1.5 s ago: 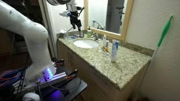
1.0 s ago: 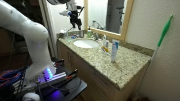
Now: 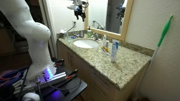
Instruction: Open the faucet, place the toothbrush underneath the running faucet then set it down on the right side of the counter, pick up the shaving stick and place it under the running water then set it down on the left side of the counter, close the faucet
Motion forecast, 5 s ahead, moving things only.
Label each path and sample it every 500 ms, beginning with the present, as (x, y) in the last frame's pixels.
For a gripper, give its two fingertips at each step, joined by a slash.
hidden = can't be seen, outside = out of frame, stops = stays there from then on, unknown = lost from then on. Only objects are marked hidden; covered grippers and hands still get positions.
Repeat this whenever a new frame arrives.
gripper: (84, 21)/(78, 20) (88, 23)/(84, 21) (90, 29)/(86, 27) (92, 30)/(88, 28) (94, 32)/(90, 30) (96, 33)/(92, 32) (95, 34)/(93, 33) (95, 34)/(94, 33) (95, 33)/(94, 32) (93, 29)/(91, 28) (94, 31)/(91, 29)

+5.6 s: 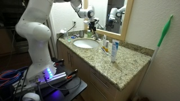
gripper: (94, 34)/(91, 32) (95, 34)/(93, 33) (94, 34)/(93, 33) (96, 32)/(95, 31) (97, 25)/(97, 24) (92, 23)/(89, 21) (88, 21)/(86, 18) (90, 27)/(90, 25) (90, 28)/(91, 26) (90, 33)/(94, 32) (91, 36)/(96, 35)

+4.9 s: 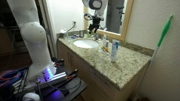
blue and white toothbrush: (105, 51) (105, 51) (105, 51) (105, 51) (105, 51) (105, 51) (103, 50) (102, 49) (99, 48) (93, 43) (86, 38)
gripper: (90, 34)/(95, 33) (92, 40)/(97, 39) (92, 41)/(98, 40) (95, 46)/(101, 45) (97, 49)/(103, 47) (97, 50)/(103, 49) (98, 50)/(101, 49) (99, 50)/(99, 50) (96, 46)/(96, 45) (85, 37)/(85, 37) (83, 36)/(83, 36)

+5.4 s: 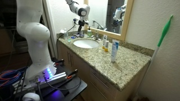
blue and white toothbrush: (80, 35) (82, 35) (83, 36) (85, 36) (87, 35) (86, 37) (86, 39) stops
gripper: (78, 34)/(78, 34) (78, 35)/(78, 35) (79, 37)/(79, 37) (82, 36)/(82, 36) (83, 34)/(83, 34) (82, 36)/(82, 36) (82, 39)/(82, 38) stops

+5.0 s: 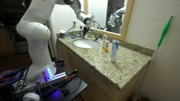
blue and white toothbrush: (86, 39) (84, 39) (82, 39) (81, 41) (81, 44) (84, 48) (89, 52) (92, 53) stops
gripper: (83, 38)/(83, 38) (83, 38)/(83, 38) (80, 39)/(80, 39) (78, 38)/(79, 38) (79, 43)/(79, 43) (81, 45)/(81, 44) (86, 49)/(87, 49) (89, 49)/(90, 49) (86, 49)/(90, 48) (82, 40)/(87, 37) (81, 38)/(85, 35)

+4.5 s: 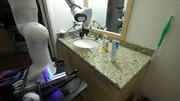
gripper: (82, 39)/(86, 36) (81, 38)/(85, 35) (76, 34)/(77, 32) (76, 32)/(76, 30) (74, 30)/(74, 28) (74, 30)/(71, 29) (74, 30)/(71, 30) (76, 32)/(71, 32) (76, 34)/(71, 33) (77, 37)/(73, 36) (76, 38)/(74, 37)

